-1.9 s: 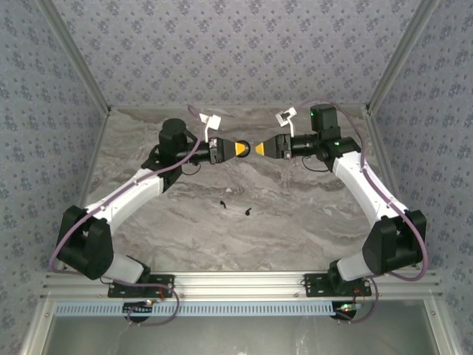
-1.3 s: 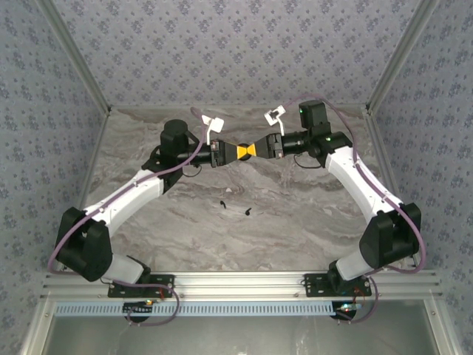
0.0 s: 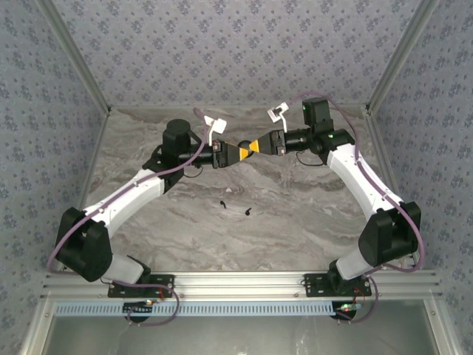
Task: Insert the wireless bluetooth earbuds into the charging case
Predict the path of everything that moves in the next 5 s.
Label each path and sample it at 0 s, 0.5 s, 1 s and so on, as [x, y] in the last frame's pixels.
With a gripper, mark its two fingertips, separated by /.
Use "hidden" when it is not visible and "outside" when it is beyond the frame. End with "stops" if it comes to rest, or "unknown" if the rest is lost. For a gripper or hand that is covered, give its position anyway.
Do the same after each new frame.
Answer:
black charging case: [245, 149] [247, 148] [247, 149] [247, 148] [247, 144] [246, 144] [244, 146] [244, 153] [246, 157] stops
robot's left gripper: [245, 152]/[247, 153] [246, 152]/[247, 152] [247, 154]/[248, 155] [247, 152]/[251, 154] [247, 148]/[250, 150] [247, 148]/[248, 149] [243, 150]/[245, 151] [242, 157]/[245, 160] [245, 157]/[247, 161] [247, 159]/[248, 163] [248, 165]/[250, 168]
robot's right gripper: [251, 147]/[252, 147] [251, 146]/[252, 146] [249, 149]/[251, 149] [250, 146]/[251, 145] [250, 143]/[251, 143] [250, 144]/[251, 144] [253, 148]/[258, 147] [254, 158]/[261, 155] [252, 161]/[260, 157] [252, 160]/[260, 156] [256, 155]/[265, 152]

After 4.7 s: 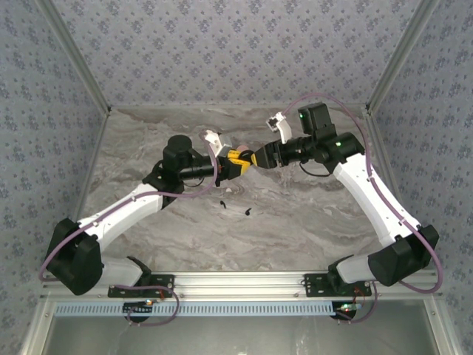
black charging case: [247, 158] [247, 161] [247, 164] [241, 161] [234, 160] [232, 160] stops
black earbud: [248, 212] [248, 212] [248, 212] [248, 212] [248, 212] [247, 211] [246, 211] [244, 210] [242, 209] [240, 210] [240, 218]
robot's left gripper: [247, 160]/[248, 163] [249, 165]/[250, 169] [247, 168]/[248, 171] [240, 165]/[242, 169] [233, 163]/[235, 168] [231, 164]/[234, 169] stops
robot's right gripper: [253, 159]/[261, 155] [257, 154]/[266, 151] [273, 158]/[284, 157] [259, 192]/[269, 193] [251, 208]/[254, 208] [251, 213]/[253, 213] [249, 214]/[251, 214] [241, 208]/[245, 208] [239, 201]/[243, 201] [239, 202]/[241, 202] [242, 209]/[244, 208]

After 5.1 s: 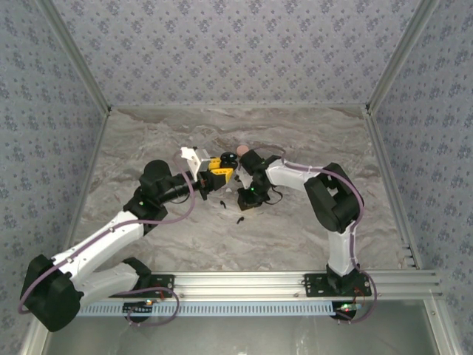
black earbud: [240, 220] [240, 220] [240, 220] [240, 220] [240, 220] [239, 220] [254, 207] [260, 200] stops
robot's right gripper: [243, 210]/[244, 209] [240, 207]/[248, 205] [240, 212]/[252, 212] [237, 215]/[248, 215] [238, 217]/[245, 217] [241, 217]/[243, 217] [256, 199]/[258, 199] [256, 197]/[264, 196] [259, 194]/[268, 194] [257, 197]/[265, 198] [258, 198]/[264, 199]

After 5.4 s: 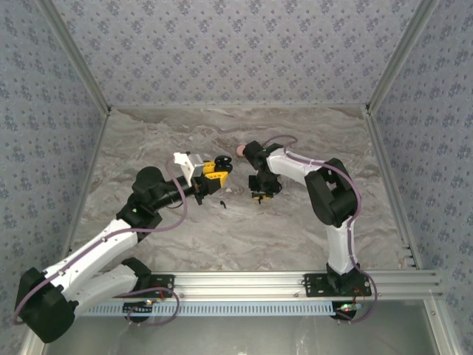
black earbud: [260, 200] [260, 200] [261, 199] [265, 195] [261, 180] [254, 166] [245, 154] [239, 152] [236, 150] [234, 152] [232, 154]
robot's left gripper: [223, 168]/[226, 173] [223, 168]/[226, 173] [224, 168]/[227, 173] [227, 169]/[230, 173] [223, 169]/[227, 172] [224, 170]/[227, 172] [227, 170]/[231, 173] [229, 167]/[232, 169] [230, 162]/[233, 164] stops
robot's right gripper: [258, 197]/[263, 197] [259, 197]/[263, 197] [261, 197]/[264, 197] [265, 192]/[268, 192] [261, 175]/[264, 176] [254, 161]/[256, 162] [245, 149]/[247, 150] [237, 147]/[239, 148] [235, 147]/[237, 148] [232, 149]/[234, 149] [231, 150]/[233, 150]

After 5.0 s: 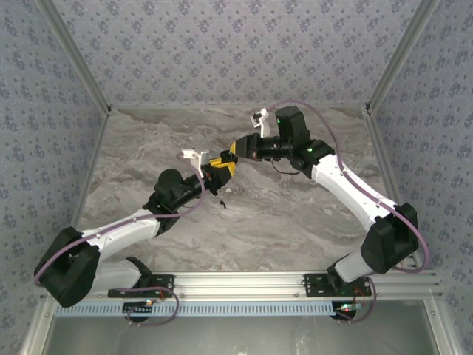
black charging case: [229, 158] [229, 158] [229, 158] [231, 160] [232, 161] [228, 161] [224, 162] [217, 164] [209, 166] [202, 168] [201, 171]
black earbud: [232, 154] [231, 155] [231, 156] hidden hidden hidden hidden [220, 163] [212, 165] [205, 168] [204, 170]
robot's left gripper: [230, 162]/[233, 164] [229, 161]/[232, 163] [230, 163]/[233, 165] [232, 164]/[235, 166] [234, 166]/[237, 169] [234, 167]/[237, 170] [228, 167]/[232, 170] [215, 167]/[220, 170] [205, 169]/[210, 172] [201, 173]/[206, 176] [201, 175]/[205, 178]
robot's right gripper: [231, 150]/[233, 150] [230, 152]/[233, 152] [229, 154]/[233, 154] [227, 157]/[235, 156] [229, 159]/[239, 158] [234, 159]/[245, 157] [240, 158]/[250, 157] [241, 174]/[251, 174] [229, 197]/[237, 196] [222, 202]/[228, 201] [219, 202]/[226, 201]

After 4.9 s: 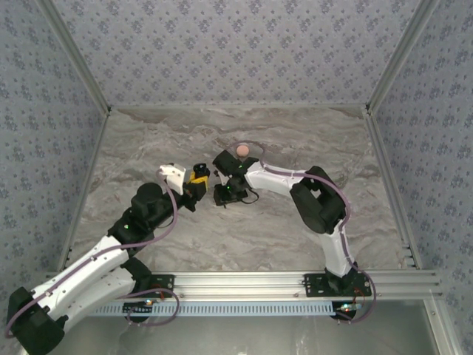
black charging case: [201, 171] [200, 172] [200, 172] [201, 172] [202, 173] [203, 173] [204, 174] [205, 174] [206, 174] [211, 177] [217, 179]
black earbud: [204, 170] [203, 172] [203, 171] [204, 171] [205, 172] [206, 172] [207, 173] [208, 173] [209, 174] [214, 176] [220, 179]
black earbud: [223, 204] [223, 204] [226, 204] [238, 203] [250, 201] [254, 200] [254, 200] [254, 200] [254, 200] hidden hidden
robot's left gripper: [201, 175]/[206, 178] [200, 176]/[205, 179] [200, 176]/[205, 179] [200, 176]/[205, 179] [202, 177]/[207, 180] [203, 177]/[207, 180] [203, 177]/[208, 179] [205, 178]/[209, 180] [206, 178]/[210, 181] [210, 181]/[215, 184] [217, 185]/[221, 186]
robot's right gripper: [219, 203]/[226, 201] [220, 203]/[227, 201] [224, 202]/[228, 201] [248, 199]/[252, 198] [250, 199]/[260, 197] [252, 200]/[261, 199] [249, 196]/[257, 196] [251, 197]/[257, 197] [252, 197]/[257, 197] [250, 196]/[253, 196] [250, 184]/[254, 184]

